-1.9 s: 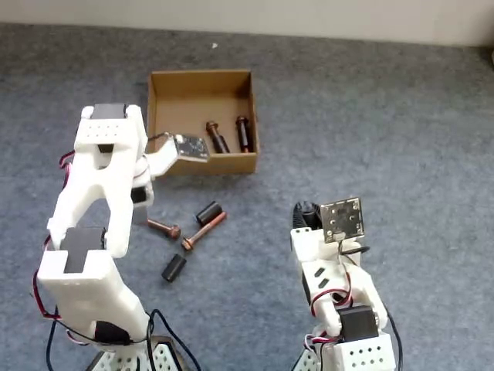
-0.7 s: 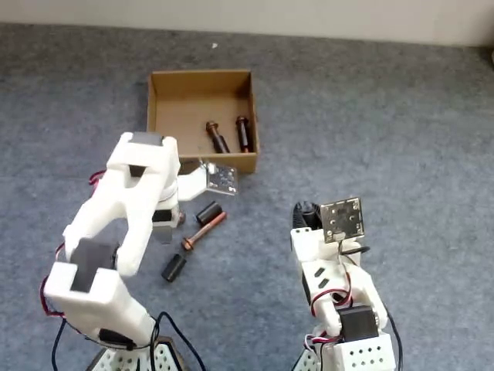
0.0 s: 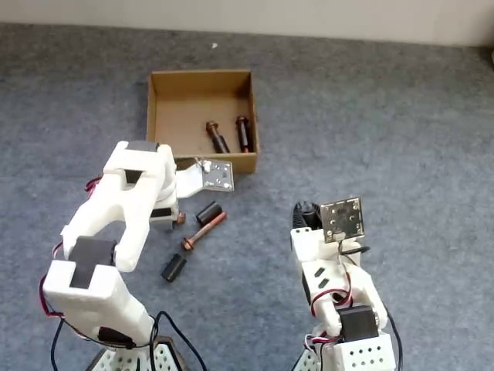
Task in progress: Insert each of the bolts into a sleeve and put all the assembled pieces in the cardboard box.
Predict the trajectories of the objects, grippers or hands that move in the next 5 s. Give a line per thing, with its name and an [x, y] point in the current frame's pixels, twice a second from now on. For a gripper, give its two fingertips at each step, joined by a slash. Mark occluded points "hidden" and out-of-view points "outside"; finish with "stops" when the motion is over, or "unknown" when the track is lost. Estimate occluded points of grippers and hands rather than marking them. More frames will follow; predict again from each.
copper bolt: [164, 220] [155, 207] [145, 194] [139, 181] [158, 178] [187, 188] [206, 200] [222, 216] [232, 225] [246, 224] [247, 206]
black sleeve: [308, 212] [304, 212] [300, 213] [270, 222] [236, 232] [227, 234] [228, 235] [232, 235] [238, 230] [246, 224] [247, 207]
left gripper: [164, 216]/[165, 227] [154, 201]/[159, 210] [143, 185]/[152, 193] [132, 171]/[145, 173] [146, 168]/[162, 165] [172, 179]/[189, 175] [191, 190]/[209, 189] [209, 205]/[227, 204] [207, 216]/[240, 221] [173, 216]/[227, 220] [135, 208]/[183, 192]
right gripper: [298, 204]/[313, 203] [294, 205]/[308, 204] [290, 205]/[304, 204] [257, 214]/[270, 211] [219, 224]/[230, 217] [209, 225]/[221, 216] [210, 225]/[221, 216] [215, 220]/[227, 211] [218, 210]/[228, 202] [223, 203]/[231, 197] [227, 186]/[236, 181]

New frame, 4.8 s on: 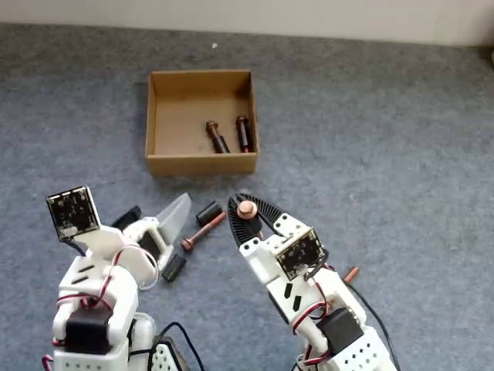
copper bolt: [252, 220] [240, 184] [227, 148] [218, 129] [218, 143] [221, 149] stops
black sleeve: [252, 221] [239, 185] [227, 149] hidden [207, 150] [212, 152] stops
copper bolt: [339, 289] hidden hidden hidden hidden [339, 289] [339, 289] [339, 289] [339, 289] [338, 289] [328, 275]
left gripper: [138, 207]/[188, 193] [130, 208]/[177, 191] [122, 210]/[167, 189] [117, 210]/[161, 188] stops
right gripper: [231, 199]/[239, 194] [221, 166]/[230, 161] [211, 133]/[221, 127] [204, 114]/[219, 107] [203, 103]/[228, 96] [254, 148]/[279, 143] [291, 200]/[318, 197] [312, 255]/[340, 252] [321, 279]/[351, 278] [331, 280]/[353, 283] [323, 268]/[338, 269]

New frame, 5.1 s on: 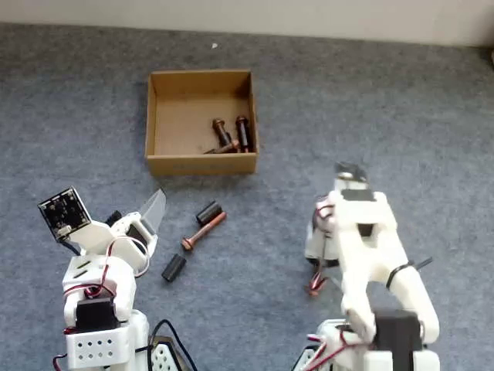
copper bolt: [326, 272] [284, 238] hidden hidden hidden hidden hidden hidden hidden [192, 184] [192, 183]
left gripper: [118, 211]/[161, 189] [118, 211]/[161, 189] [109, 213]/[151, 188] [108, 213]/[150, 189] [108, 213]/[150, 189] [101, 215]/[142, 189] [72, 224]/[110, 189] stops
right gripper: [321, 265]/[336, 266] [277, 231]/[292, 226] [231, 220]/[240, 209] [221, 224]/[227, 209] [219, 219]/[225, 202] [215, 216]/[220, 194] [204, 221]/[205, 189] [207, 224]/[205, 193] [210, 219]/[209, 198] [218, 207]/[221, 192] [240, 197]/[250, 186]

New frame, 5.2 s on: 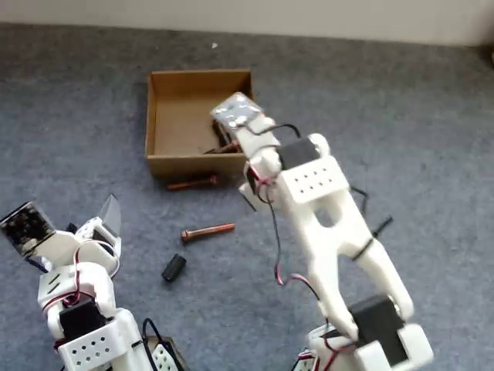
copper bolt: [192, 183] [192, 183] [192, 183] [192, 183] [192, 183] [194, 183] hidden hidden [176, 204] [178, 198] [181, 189]
black sleeve: hidden hidden [305, 212] [305, 212] [305, 212] [305, 212] [304, 214] [305, 209] [300, 206] [285, 209] [267, 215]
left gripper: [72, 223]/[112, 193] [102, 215]/[134, 206] [132, 206]/[157, 218] [163, 191]/[180, 212] [193, 172]/[204, 193] [195, 172]/[203, 193] [204, 173]/[208, 185] [193, 171]/[200, 181] [178, 183]/[190, 190] [174, 183]/[188, 186] [175, 174]/[191, 175]
right gripper: [252, 196]/[265, 186] [271, 203]/[285, 196] [290, 210]/[305, 206] [297, 213]/[313, 210] [297, 213]/[313, 210] [297, 213]/[312, 211] [296, 216]/[312, 213] [297, 212]/[313, 210] [291, 208]/[309, 206] [275, 210]/[294, 207] [257, 216]/[275, 210]

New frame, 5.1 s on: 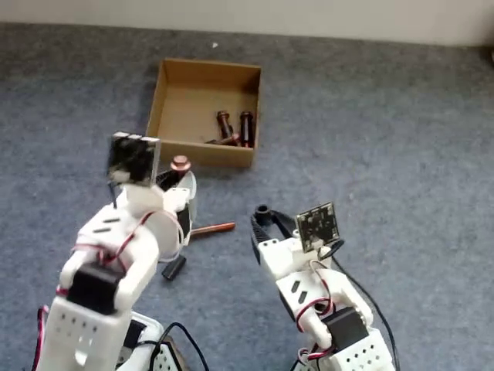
copper bolt: [181, 187] [202, 199] [205, 198] [208, 200] [213, 221] [224, 234] [224, 208] [224, 181] [224, 153] [225, 118] [221, 127]
black sleeve: [263, 216] [220, 221] [218, 226] [218, 226] [219, 227] [222, 231] [222, 205] [222, 179] [223, 151] [225, 117] [217, 126]
left gripper: [175, 172]/[191, 172] [188, 185]/[206, 182] [191, 183]/[209, 181] [194, 186]/[212, 184] [192, 206]/[214, 207] [169, 206]/[208, 214] [149, 212]/[181, 218] [130, 219]/[154, 222] [114, 224]/[133, 225] [114, 224]/[132, 224] [101, 222]/[118, 222]
right gripper: [253, 217]/[271, 211] [210, 228]/[228, 211] [208, 233]/[222, 215] [208, 233]/[222, 215] [209, 233]/[222, 216] [210, 232]/[227, 219] [210, 206]/[228, 194] [211, 179]/[229, 170] [212, 151]/[230, 144] [215, 116]/[232, 109] [216, 148]/[238, 142]

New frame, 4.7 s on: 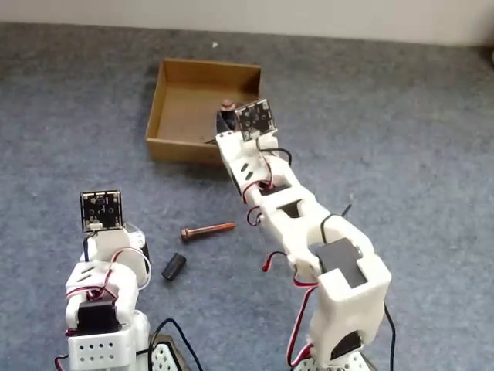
copper bolt: [230, 120] [216, 132] [207, 140] stops
black sleeve: [229, 118] [208, 131] [195, 139] stops
black sleeve: [174, 267] [174, 267] [174, 267] hidden hidden hidden hidden [278, 205] [300, 201] stops
left gripper: [114, 224]/[133, 225] [92, 221]/[109, 220] [71, 222]/[87, 219] [54, 226]/[70, 223] [46, 227]/[62, 224] [48, 227]/[63, 224] [59, 222]/[74, 220] [95, 214]/[108, 212] [138, 214]/[151, 214] [164, 224]/[181, 227] [176, 231]/[193, 234]
right gripper: [218, 114]/[239, 108] [214, 171]/[238, 164] [194, 230]/[220, 222] [165, 268]/[192, 262] [164, 269]/[187, 264] [179, 251]/[195, 245] [220, 218]/[236, 214] [268, 207]/[286, 207] [290, 202]/[308, 207] [294, 198]/[311, 206] [294, 200]/[310, 207]

